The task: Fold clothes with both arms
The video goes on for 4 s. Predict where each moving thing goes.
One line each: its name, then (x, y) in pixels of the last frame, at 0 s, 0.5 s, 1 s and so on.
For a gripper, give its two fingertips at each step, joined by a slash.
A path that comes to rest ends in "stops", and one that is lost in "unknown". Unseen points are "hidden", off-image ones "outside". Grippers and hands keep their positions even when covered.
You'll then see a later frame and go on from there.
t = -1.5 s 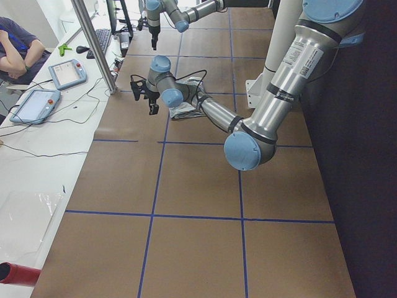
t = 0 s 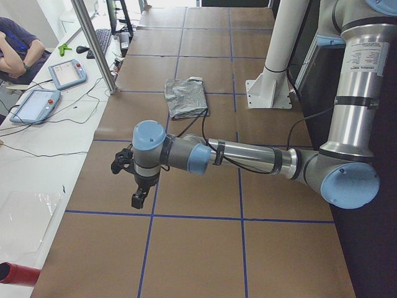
robot's left gripper: (140, 205)/(152, 185) (146, 224)/(156, 202) (153, 214)/(161, 193) stops

